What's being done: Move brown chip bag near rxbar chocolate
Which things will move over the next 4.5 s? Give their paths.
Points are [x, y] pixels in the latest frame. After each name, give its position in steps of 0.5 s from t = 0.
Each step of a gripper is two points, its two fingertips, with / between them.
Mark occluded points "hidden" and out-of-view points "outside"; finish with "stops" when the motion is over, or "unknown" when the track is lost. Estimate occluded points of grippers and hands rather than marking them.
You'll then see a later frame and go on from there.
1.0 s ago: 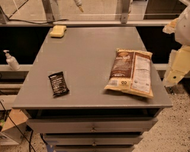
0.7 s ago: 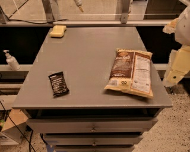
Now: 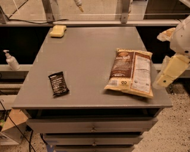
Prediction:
brown chip bag: [131, 72] [131, 73] [131, 73] [130, 72] [127, 69] [119, 67] [105, 64] [87, 67] [74, 71] [72, 73]
robot gripper with yellow fingers: [156, 87]/[158, 38] [142, 89]/[147, 46] [134, 92]/[140, 55] [129, 89]/[136, 62] [124, 80]/[128, 69] [116, 69]/[118, 63] [103, 61]/[105, 56] [85, 63]/[87, 57] [72, 67]/[74, 62] [71, 71]/[72, 65]

